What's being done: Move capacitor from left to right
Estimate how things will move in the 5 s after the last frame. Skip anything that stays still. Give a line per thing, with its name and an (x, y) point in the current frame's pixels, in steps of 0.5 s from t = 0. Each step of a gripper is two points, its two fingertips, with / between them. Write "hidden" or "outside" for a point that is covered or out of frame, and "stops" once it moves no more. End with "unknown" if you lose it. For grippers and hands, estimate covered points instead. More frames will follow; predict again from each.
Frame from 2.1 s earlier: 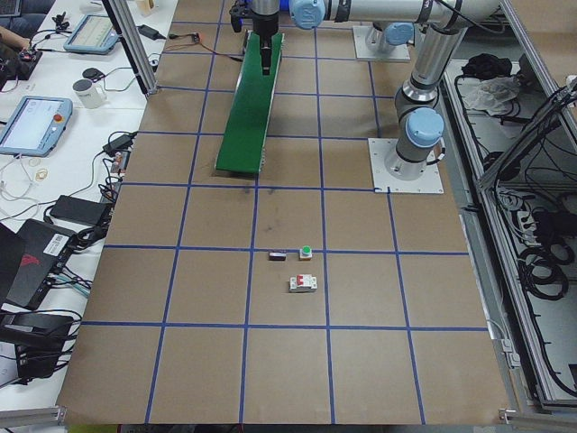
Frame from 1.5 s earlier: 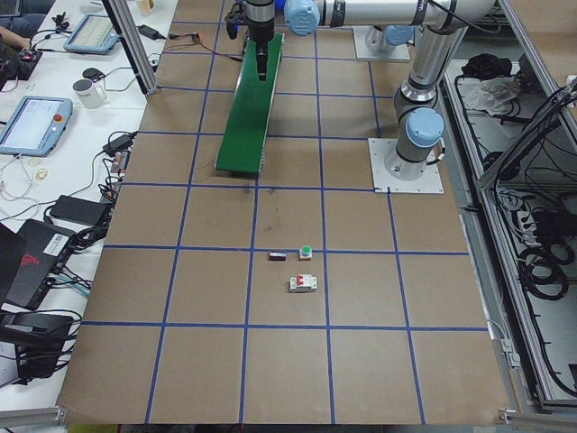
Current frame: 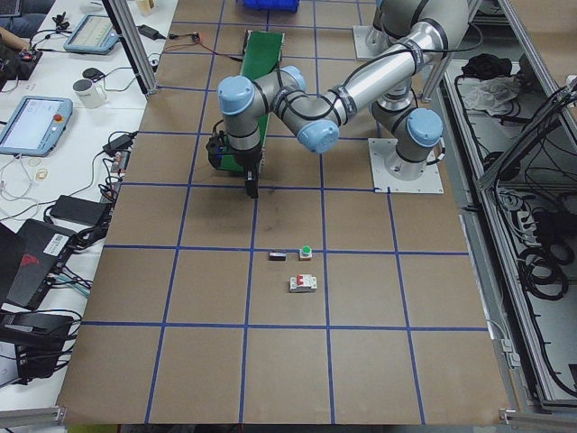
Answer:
dark cylindrical capacitor: (278, 256) (278, 256) (278, 256) (278, 256) (278, 255) (278, 252) (278, 249) (267, 225) (246, 185) (240, 165) (236, 149)
robot's left gripper: (255, 197)/(254, 173) (263, 243)/(264, 218) (272, 261)/(273, 236) (276, 268)/(277, 243) (277, 267)/(278, 245) (278, 262)/(278, 252) (279, 257)/(279, 247) (268, 232)/(269, 223) (248, 190)/(250, 182) (240, 158)/(242, 151) (238, 154)/(239, 147)

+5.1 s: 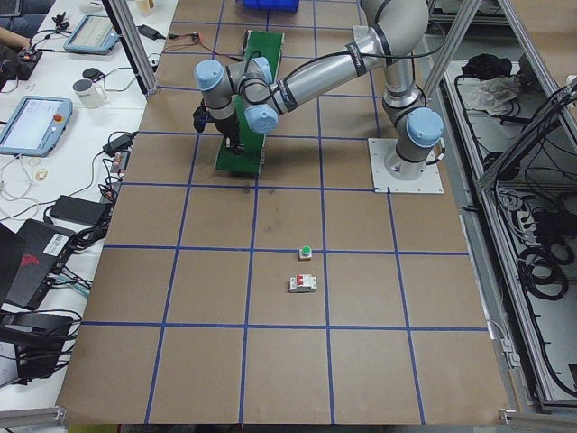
dark cylindrical capacitor: (235, 147) (236, 144) (237, 142) (238, 141) (240, 139) (242, 131) (244, 123) (246, 115) (248, 108) (249, 101) (251, 93)
robot's left gripper: (238, 154)/(239, 146) (239, 145)/(239, 138) (238, 146)/(239, 139) (239, 148)/(240, 141) (241, 146)/(241, 135) (240, 132)/(240, 118) (254, 99)/(252, 81) (265, 78)/(263, 60) (266, 73)/(264, 56) stops
robot's right gripper: outside (277, 7)/outside (276, 8)/outside (275, 8)/outside (275, 8)/outside (275, 8)/outside (275, 7)/outside (270, 12)/(269, 1) (261, 22)/(260, 12) (258, 34)/(258, 26) (259, 37)/(258, 29)

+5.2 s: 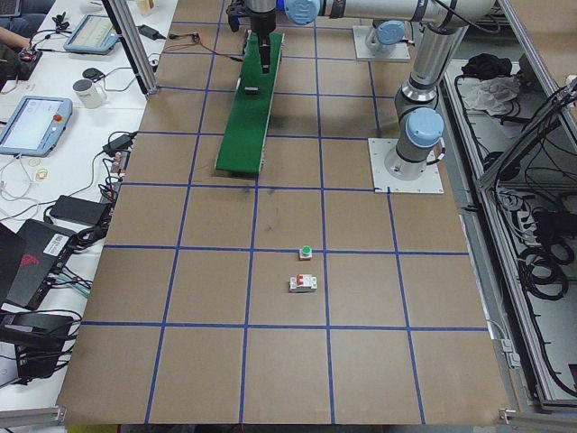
dark cylindrical capacitor: (252, 90) (253, 84) (254, 77) (255, 71) (256, 65) (258, 59) (259, 55) hidden hidden hidden hidden
robot's right gripper: (259, 37)/(258, 30) (258, 37)/(258, 30) (258, 37)/(258, 29) (258, 37)/(258, 29) (256, 38)/(256, 30) (257, 41)/(257, 33) (256, 44)/(257, 36) (257, 46)/(258, 37) (260, 46)/(260, 40) (258, 32)/(258, 27) outside

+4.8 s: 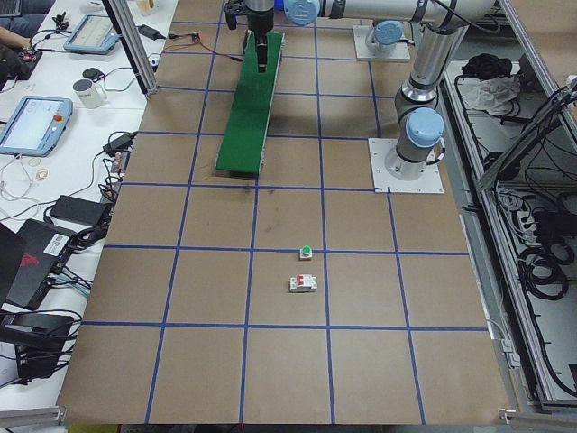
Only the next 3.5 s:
robot's right gripper: (251, 8)/(251, 3) outside outside outside outside outside outside outside

